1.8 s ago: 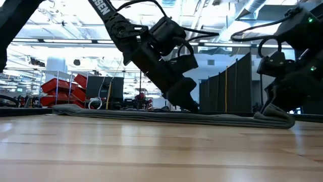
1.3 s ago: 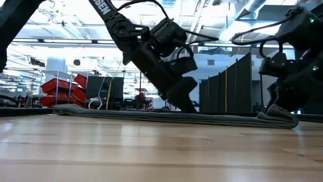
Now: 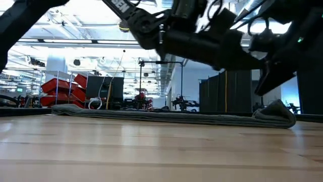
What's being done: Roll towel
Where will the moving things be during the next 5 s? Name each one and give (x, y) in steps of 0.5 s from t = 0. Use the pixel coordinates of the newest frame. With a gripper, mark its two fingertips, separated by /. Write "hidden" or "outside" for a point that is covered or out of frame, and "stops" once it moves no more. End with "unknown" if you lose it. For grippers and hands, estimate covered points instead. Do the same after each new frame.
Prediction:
grey towel: (174, 117) (172, 117) (170, 117) (169, 117) (167, 116) (166, 117) (165, 117) (165, 117) (164, 117) (159, 116) (157, 116)
left gripper: (264, 67)/(265, 65) (263, 110)/(265, 109) (257, 120)/(260, 118) (258, 119)/(260, 118) (254, 117)/(257, 116) (256, 112)/(258, 110) (254, 111)/(256, 109) (247, 116)/(249, 114) (244, 118)/(246, 116) (242, 118)/(244, 116) (240, 117)/(243, 115)
right gripper: (255, 93)/(260, 96) (286, 107)/(290, 108) (292, 123)/(299, 126) (278, 115)/(285, 125) (270, 109)/(277, 123) (270, 111)/(277, 123) (271, 112)/(277, 124) (272, 114)/(278, 126) (267, 114)/(275, 126) (260, 108)/(266, 119) (256, 105)/(261, 116)

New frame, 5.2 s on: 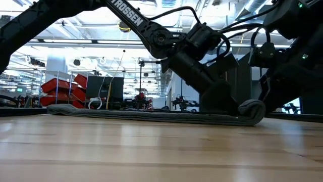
grey towel: (156, 116) (156, 116) (156, 116) (156, 116) (156, 116) (156, 116) (155, 116) (153, 116) (151, 116) (150, 116) (149, 115)
left gripper: (240, 116)/(242, 114) (234, 99)/(236, 97) (236, 92)/(238, 90) (244, 93)/(246, 91) (246, 107)/(248, 104) (242, 114)/(245, 111) (239, 114)/(242, 111) (237, 115)/(240, 112) (236, 115)/(239, 112) (233, 113)/(236, 110) (229, 109)/(232, 106)
right gripper: (255, 105)/(261, 116) (255, 105)/(261, 116) (255, 105)/(261, 116) (255, 105)/(261, 116) (255, 107)/(261, 116) (261, 113)/(267, 121) (258, 114)/(265, 125) (249, 109)/(257, 121) (245, 106)/(252, 116) (244, 105)/(250, 115) (243, 105)/(249, 115)

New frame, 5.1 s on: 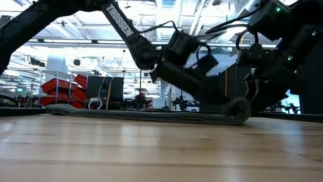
grey towel: (148, 115) (145, 115) (145, 115) (145, 115) (146, 115) (144, 115) (143, 114) (141, 114) (140, 114) (138, 114) (137, 113)
left gripper: (228, 108)/(231, 106) (223, 117)/(226, 115) (221, 111)/(224, 108) (223, 112)/(223, 109) (226, 116)/(223, 112) (226, 116)/(222, 111) (226, 114)/(221, 110) (224, 112)/(219, 108) (221, 110)/(216, 106) (219, 105)/(213, 101) (213, 104)/(207, 102)
right gripper: (243, 105)/(249, 115) (238, 103)/(243, 112) (237, 104)/(242, 113) (238, 104)/(243, 113) (239, 105)/(244, 114) (234, 101)/(239, 110) (228, 99)/(234, 107) (225, 101)/(231, 109) (221, 101)/(227, 112) (217, 102)/(224, 114) (215, 100)/(222, 113)

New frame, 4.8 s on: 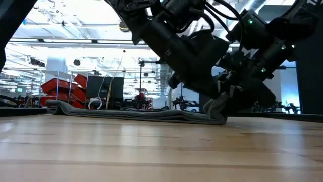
grey towel: (137, 113) (137, 113) (138, 114) (139, 114) (142, 114) (143, 114) (143, 115) (145, 115) (145, 115) (142, 114) (141, 114)
left gripper: (218, 98)/(210, 97) (206, 112)/(202, 110) (212, 114)/(206, 112) (216, 115)/(209, 113) (214, 107)/(207, 105) (211, 91)/(206, 90) (219, 113)/(215, 110) (222, 105)/(224, 102) (220, 111)/(222, 108) (215, 116)/(218, 113) (215, 116)/(218, 113)
right gripper: (215, 102)/(222, 114) (217, 99)/(223, 111) (223, 108)/(228, 117) (229, 116)/(232, 123) (232, 114)/(235, 125) (232, 114)/(235, 125) (232, 114)/(236, 125) (234, 113)/(239, 125) (236, 113)/(240, 124) (231, 110)/(234, 121) (225, 104)/(229, 114)

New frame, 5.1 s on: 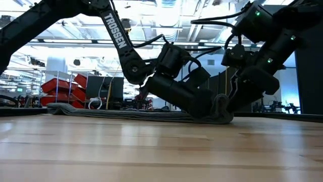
grey towel: (140, 114) (138, 114) (136, 114) (134, 113) (133, 113) (133, 113) (132, 113) stops
left gripper: (215, 116)/(218, 113) (210, 116)/(213, 113) (206, 115)/(208, 112) (199, 112)/(202, 110) (196, 110)/(198, 108) (197, 114)/(199, 111) (199, 115)/(200, 113) (196, 116)/(195, 113) (190, 117)/(188, 114) (185, 118)/(180, 113) (189, 120)/(177, 113)
right gripper: (224, 103)/(228, 112) (219, 107)/(223, 114) (213, 111)/(218, 116) (209, 112)/(214, 116) (208, 112)/(213, 116) (209, 108)/(213, 113) (206, 102)/(210, 107) (201, 105)/(206, 109) (197, 110)/(202, 114) stops

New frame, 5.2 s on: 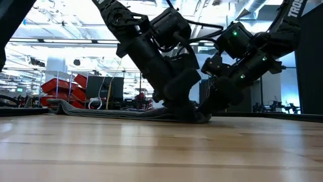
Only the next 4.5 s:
grey towel: (130, 113) (130, 113) (130, 114) (130, 114) (133, 114) (134, 114) (137, 115) stops
left gripper: (193, 121)/(177, 113) (192, 121)/(177, 113) (192, 120)/(177, 114) (193, 120)/(177, 114) (197, 119)/(182, 113) (200, 119)/(186, 112) (201, 120)/(190, 113) (202, 119)/(192, 113) (202, 116)/(192, 113) (202, 114)/(193, 113)
right gripper: (195, 111)/(201, 115) (194, 111)/(200, 114) (193, 110)/(199, 113) (193, 108)/(199, 112) (192, 105)/(198, 108) (195, 104)/(202, 108) (198, 107)/(208, 112) (203, 102)/(212, 107) (209, 95)/(214, 100) (214, 88)/(217, 92)

